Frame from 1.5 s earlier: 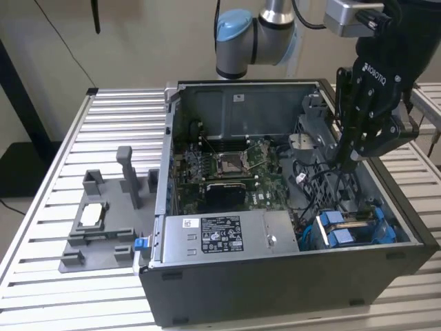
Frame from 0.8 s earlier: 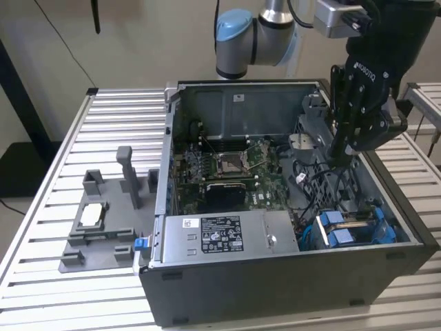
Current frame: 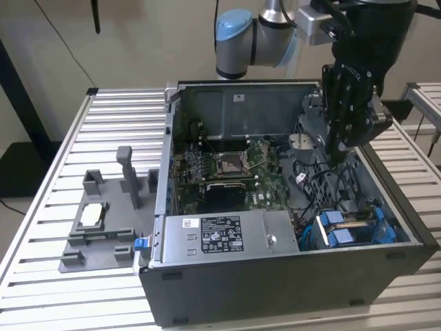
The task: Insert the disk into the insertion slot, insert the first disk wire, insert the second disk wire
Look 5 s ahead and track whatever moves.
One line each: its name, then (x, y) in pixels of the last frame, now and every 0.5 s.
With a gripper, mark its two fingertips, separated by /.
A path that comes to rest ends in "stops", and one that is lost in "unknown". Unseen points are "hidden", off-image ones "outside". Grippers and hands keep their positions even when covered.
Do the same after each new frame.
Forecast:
black disk cable: (309, 181) (309, 182) (308, 183) (308, 183) (308, 184) (308, 184) (308, 184) (309, 185) (311, 186) (314, 187) (318, 188)
gripper: (330, 136)/(334, 144) (329, 136)/(333, 144) (327, 138)/(332, 146) (326, 141)/(330, 149) (325, 143)/(329, 151) (326, 146)/(328, 149) (326, 146)/(328, 149) (329, 147)/(331, 150) (335, 152)/(337, 154) (340, 158)/(341, 161) (344, 165)/(346, 168)

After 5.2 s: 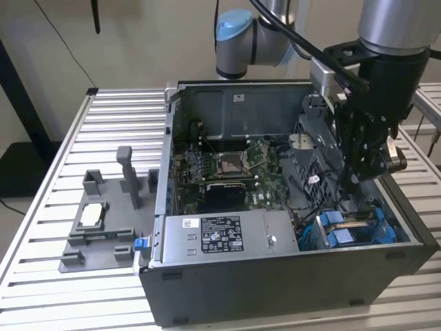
black disk cable: (319, 189) (321, 190) (322, 191) (323, 192) (324, 193) (325, 194) (325, 195) stops
gripper: (346, 168)/(348, 171) (349, 171)/(351, 174) (349, 167)/(351, 170) (355, 173)/(356, 176) (354, 177)/(356, 180) (353, 180)/(355, 183) (354, 181)/(355, 184) (353, 183)/(355, 186) (354, 184)/(355, 188) (354, 186)/(355, 189) (353, 187)/(355, 191)

